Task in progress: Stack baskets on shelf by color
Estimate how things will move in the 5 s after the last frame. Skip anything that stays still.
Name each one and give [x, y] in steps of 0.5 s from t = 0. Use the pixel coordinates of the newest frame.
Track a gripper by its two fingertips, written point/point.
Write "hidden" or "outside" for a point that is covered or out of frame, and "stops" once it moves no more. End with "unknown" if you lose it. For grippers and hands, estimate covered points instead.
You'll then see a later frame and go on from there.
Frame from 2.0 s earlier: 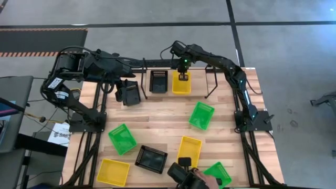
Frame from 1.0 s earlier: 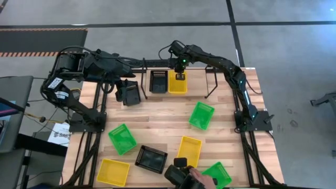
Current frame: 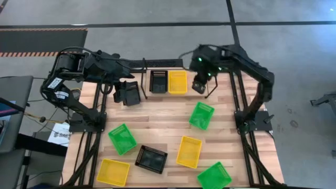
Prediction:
green plastic basket: [202, 115] [202, 115] [202, 115] [202, 115] [202, 115] [202, 115] [201, 116] [199, 117] [197, 110] [197, 94] [198, 77]
robot's right gripper: [193, 85]/[194, 81] [205, 120]/[207, 116] [197, 127]/[199, 124] [193, 127]/[194, 124] [192, 131]/[193, 128] [194, 131]/[197, 125] [195, 131]/[197, 124] [196, 129]/[196, 128] [188, 124]/[188, 124] [194, 102]/[194, 102] [196, 86]/[196, 86]

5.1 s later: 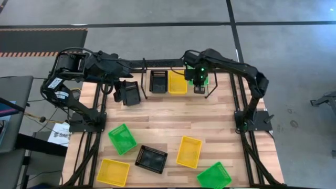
green plastic basket: [198, 74] [198, 77] [197, 81] stops
robot's left gripper: [133, 78]/[134, 83] [133, 78]/[134, 83] [133, 77]/[134, 83] [132, 76]/[134, 82] [133, 76]/[134, 82] [132, 73]/[134, 79] [130, 86]/[133, 90] [129, 104]/[133, 107] [132, 110]/[134, 113] [119, 129]/[122, 132] [114, 128]/[117, 131]
robot's right gripper: [196, 86]/[196, 86] [197, 91]/[197, 91] [197, 94]/[197, 94] [195, 95]/[195, 95] [196, 96]/[196, 94] [193, 89]/[193, 84] [186, 70]/[187, 65] [197, 65]/[197, 59] [191, 66]/[192, 61] [184, 73]/[184, 68] [181, 78]/[181, 73]

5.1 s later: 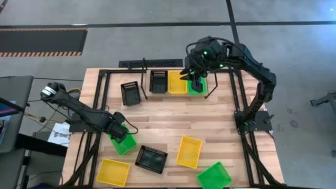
green plastic basket: [122, 139] [120, 137] [120, 137] [120, 137] [124, 131] [133, 114] [136, 103] [139, 91] [142, 80] stops
robot's left gripper: [114, 128]/[117, 131] [113, 130]/[116, 133] [116, 123]/[119, 126] [113, 123]/[116, 127] [116, 129]/[117, 130] [122, 106]/[122, 106] [118, 75]/[118, 75] [124, 73]/[124, 73] [128, 74]/[128, 74] [130, 73]/[130, 73] [131, 74]/[131, 74]
robot's right gripper: [180, 80]/[180, 74] [177, 83]/[177, 77] [177, 82]/[177, 76] [177, 82]/[177, 77] [177, 82]/[177, 77] [177, 79]/[177, 78] [169, 80]/[169, 79] [155, 81]/[156, 76] [158, 77]/[160, 67] [152, 82]/[154, 73] [149, 77]/[151, 72]

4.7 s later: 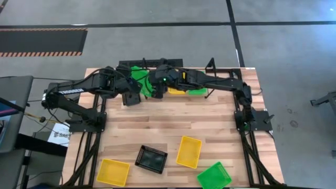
green plastic basket: [143, 81] [144, 81] [145, 78] [152, 76] [180, 58] [192, 63] [200, 70] [198, 77] [197, 78] [198, 81] [197, 81]
robot's left gripper: [131, 74]/[131, 74] [132, 74]/[132, 74] [141, 68]/[141, 68] [138, 61]/[143, 66] [122, 60]/[129, 65] [122, 66]/[129, 70] [123, 67]/[130, 71] stops
robot's right gripper: [149, 79]/[152, 71] [150, 77]/[151, 73] [152, 72]/[152, 72] [153, 72]/[153, 72] [187, 53]/[187, 53] [205, 58]/[205, 58] [207, 76]/[207, 76] [201, 82]/[201, 82] [203, 82]/[203, 82] stops

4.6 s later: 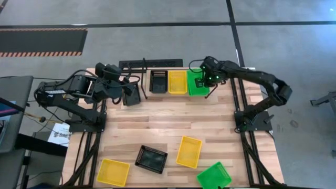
yellow plastic basket: [177, 82] [177, 82] [177, 82] [177, 82] [177, 82] [177, 82] [177, 82] [177, 82] [175, 82] [172, 82] [171, 81]
robot's right gripper: [204, 86]/[204, 86] [202, 84]/[202, 84] [201, 84]/[203, 84] [199, 77]/[203, 77] [198, 76]/[202, 75] [199, 77]/[202, 76] [202, 80]/[204, 80] [200, 84]/[206, 82] [201, 84]/[203, 84] [199, 82]/[201, 82] [199, 76]/[201, 75]

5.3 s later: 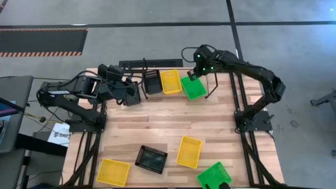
robot's left gripper: [126, 69]/[133, 73] [126, 69]/[133, 73] [126, 69]/[133, 73] [126, 69]/[133, 73] [129, 80]/[135, 85] [119, 99]/[124, 104] [128, 98]/[131, 104] [136, 90]/[139, 94] [131, 97]/[134, 103] [131, 104]/[133, 111] [132, 107]/[132, 107]
robot's right gripper: [194, 73]/[196, 72] [187, 84]/[187, 84] [189, 77]/[189, 77] [191, 72]/[191, 72] [196, 74]/[196, 74] [202, 85]/[202, 85] [203, 83]/[203, 83] [203, 80]/[203, 80] [208, 78]/[208, 76] [214, 73]/[214, 72] [211, 74]/[211, 73]

